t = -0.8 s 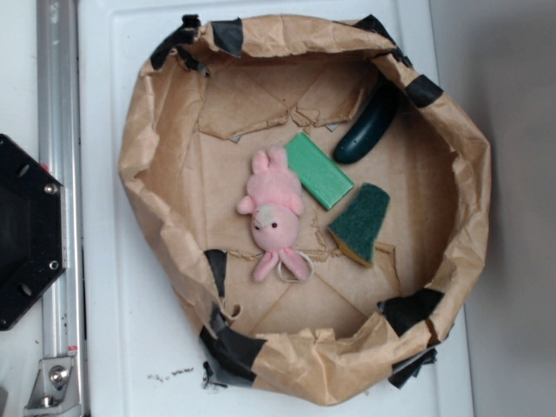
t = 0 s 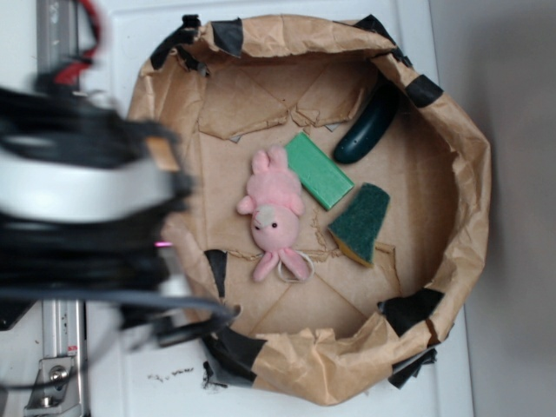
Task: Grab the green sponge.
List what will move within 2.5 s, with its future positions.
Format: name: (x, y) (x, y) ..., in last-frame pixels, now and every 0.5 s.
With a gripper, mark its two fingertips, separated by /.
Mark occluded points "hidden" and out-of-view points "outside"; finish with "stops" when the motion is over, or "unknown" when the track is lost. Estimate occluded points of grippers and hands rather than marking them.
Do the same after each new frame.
black robot gripper: (169, 178)/(169, 256) (303, 174)/(303, 256) (353, 177)/(349, 255) (371, 181)/(363, 259) (368, 188)/(354, 273) (360, 194)/(341, 288)

